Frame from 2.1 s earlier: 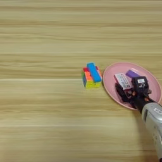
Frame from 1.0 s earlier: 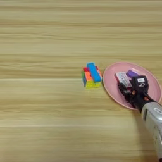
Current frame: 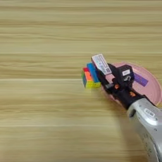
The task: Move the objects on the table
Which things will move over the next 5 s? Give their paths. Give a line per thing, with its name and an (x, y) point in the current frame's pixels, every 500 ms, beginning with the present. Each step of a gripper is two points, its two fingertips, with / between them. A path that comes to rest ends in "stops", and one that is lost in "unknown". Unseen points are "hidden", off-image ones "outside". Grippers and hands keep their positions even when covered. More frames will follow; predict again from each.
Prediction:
small white and red box: (101, 65) (70, 83) (70, 84) (69, 86) (69, 88) stops
black robot gripper: (96, 68)/(107, 63) (65, 86)/(75, 80) (64, 88)/(75, 82) (63, 90)/(75, 84) (61, 92)/(75, 85) (57, 95)/(78, 85) (53, 94)/(75, 82) (50, 85)/(73, 69) (74, 69)/(98, 58) (98, 54)/(124, 47) (119, 61)/(143, 56)

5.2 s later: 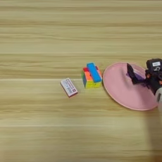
purple rectangular block: (137, 78) (137, 78) (137, 78) (137, 78) (136, 78) (134, 77) (132, 76) (133, 78) (132, 75) (135, 73) hidden
black robot gripper: (127, 63)/(150, 60) (127, 71)/(149, 67) (126, 75)/(147, 71) (125, 77)/(146, 72) (124, 78)/(143, 73) (124, 77)/(138, 74) (127, 77)/(135, 75) (128, 78)/(136, 76) (128, 75)/(136, 73) (130, 74)/(139, 72) outside

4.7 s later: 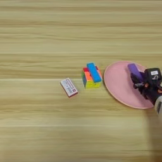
black robot gripper: (131, 73)/(139, 71) outside outside outside outside outside outside (161, 84)/(161, 83) (161, 81)/(161, 80) (161, 70)/(161, 68) (135, 59)/(155, 56)

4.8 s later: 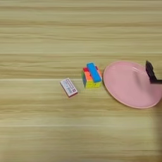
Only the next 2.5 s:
black robot gripper: (147, 60)/(161, 58) (118, 56)/(144, 53) (103, 62)/(129, 55) (91, 66)/(115, 58) (88, 69)/(111, 61) (87, 71)/(109, 62)

